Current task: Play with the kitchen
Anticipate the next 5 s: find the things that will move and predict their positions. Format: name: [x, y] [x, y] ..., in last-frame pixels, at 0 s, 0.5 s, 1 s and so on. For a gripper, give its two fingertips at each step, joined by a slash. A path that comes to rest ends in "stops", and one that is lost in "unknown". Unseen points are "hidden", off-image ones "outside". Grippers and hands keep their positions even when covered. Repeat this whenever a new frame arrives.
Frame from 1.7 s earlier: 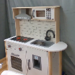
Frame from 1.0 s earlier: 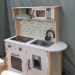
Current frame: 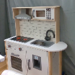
gripper: [1, 53]/[6, 55] [1, 52]/[6, 55] [2, 52]/[7, 55] [7, 52]/[12, 54] [10, 51]/[14, 53] [12, 50]/[17, 52] [14, 49]/[19, 51] [16, 49]/[21, 51] [17, 50]/[22, 51] [17, 49]/[23, 50] [18, 49]/[23, 50]

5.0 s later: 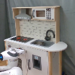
gripper: [18, 49]/[23, 50] [19, 49]/[21, 49] [21, 49]/[21, 49] [20, 49]/[20, 49] [20, 49]/[20, 49] [20, 49]/[20, 49] [20, 49]/[20, 49] [20, 49]/[20, 49] [20, 49]/[20, 49] [20, 49]/[20, 49] [19, 46]/[21, 52]

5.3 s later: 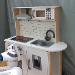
gripper: [19, 47]/[21, 53] [20, 51]/[20, 51] [19, 48]/[21, 54] [14, 43]/[17, 49] [13, 43]/[16, 49] [11, 44]/[14, 50] [9, 45]/[11, 51] [7, 46]/[9, 53] [5, 47]/[8, 53] [4, 46]/[8, 52] [4, 46]/[8, 52]

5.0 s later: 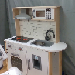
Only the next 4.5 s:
gripper: [4, 46]/[8, 52] [5, 46]/[9, 51] [7, 45]/[11, 50] [7, 44]/[11, 48] [9, 46]/[9, 46] [9, 46]/[9, 46] stops

